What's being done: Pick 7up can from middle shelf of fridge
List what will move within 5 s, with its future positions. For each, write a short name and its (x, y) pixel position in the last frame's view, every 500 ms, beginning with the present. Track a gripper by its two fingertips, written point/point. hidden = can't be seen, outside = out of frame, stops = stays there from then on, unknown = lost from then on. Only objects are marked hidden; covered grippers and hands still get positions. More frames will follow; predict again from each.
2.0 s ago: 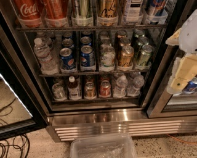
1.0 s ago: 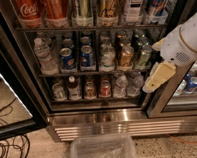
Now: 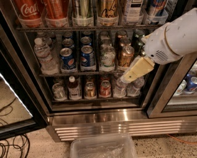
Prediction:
robot gripper: (123, 81)/(142, 39) (121, 77)/(142, 35) (114, 79)/(135, 40) (103, 83)/(126, 50) (94, 85)/(121, 57) (91, 85)/(119, 58) (88, 84)/(118, 59) (84, 83)/(117, 60) (82, 81)/(115, 58) (80, 78)/(115, 58) (82, 74)/(113, 59)

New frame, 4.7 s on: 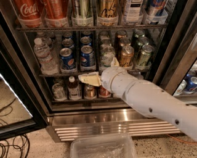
robot gripper: (79, 77)/(114, 57) (84, 72)/(113, 59) (86, 70)/(111, 61) (87, 70)/(110, 63) (89, 71)/(111, 64) (91, 71)/(113, 64) (93, 69)/(115, 64) (95, 66)/(116, 60) (96, 64)/(117, 59) (98, 62)/(118, 57) (98, 60)/(118, 55)

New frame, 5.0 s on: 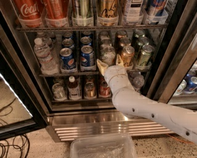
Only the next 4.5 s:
white 7up can: (107, 58) (108, 57) (108, 57) (107, 56) (107, 53) (111, 53) (115, 53) (116, 51) (110, 51) (106, 50)
white 7up can: (105, 49) (105, 49) (105, 49) (105, 49) (105, 49) (105, 52) (106, 55) (106, 57) hidden hidden
robot gripper: (98, 60)/(118, 55) (99, 58)/(117, 54) (99, 57)/(116, 54) (98, 56)/(116, 52) (98, 53)/(116, 48) (102, 53)/(120, 49) (105, 53)/(125, 49) (107, 49)/(126, 47) (101, 49)/(121, 47) (97, 48)/(117, 47)

